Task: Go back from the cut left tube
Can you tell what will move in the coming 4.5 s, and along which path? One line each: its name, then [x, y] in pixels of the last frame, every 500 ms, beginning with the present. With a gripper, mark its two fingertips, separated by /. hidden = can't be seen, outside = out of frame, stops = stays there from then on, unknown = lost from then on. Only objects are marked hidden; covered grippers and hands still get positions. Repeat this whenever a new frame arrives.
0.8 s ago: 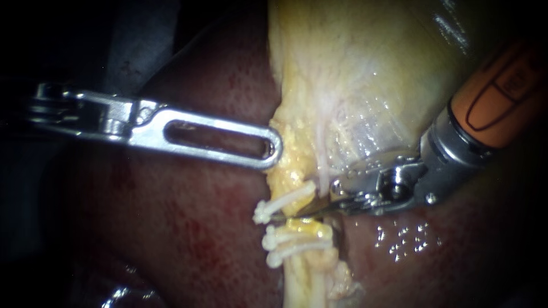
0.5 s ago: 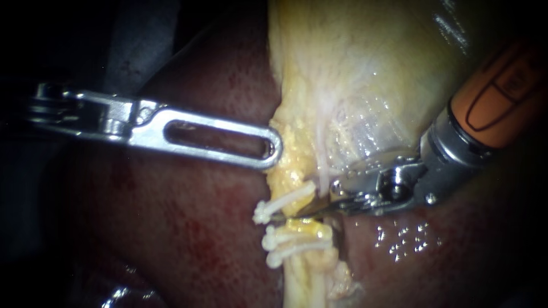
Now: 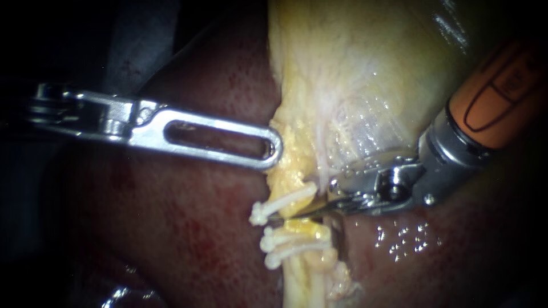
yellow tube with one clip: [290, 171] [290, 171] [289, 171] [288, 170] [287, 169] [287, 169] [288, 169] [296, 172] [309, 177] [313, 180]
pale tube with two clips: [300, 262] [299, 271] [299, 279] [300, 283] [300, 284] [300, 284] [301, 284] [301, 282] stops
left gripper (fenestrated forceps): [281, 149]/[277, 151] [281, 149]/[277, 151] [281, 149]/[277, 151] [279, 148]/[275, 150] [277, 145]/[273, 147] [277, 145]/[273, 147] [277, 146]/[274, 148] [288, 153]/[284, 155] [303, 165]/[299, 167] [308, 170]/[304, 172]
right gripper (curved scissors): [271, 218]/[269, 223] [270, 219]/[266, 235] [270, 218]/[266, 246] [281, 210]/[281, 251] [309, 214]/[322, 259] [369, 183]/[388, 231] [420, 157]/[444, 206] [429, 151]/[453, 201] [431, 153]/[457, 204] [433, 155]/[459, 205]

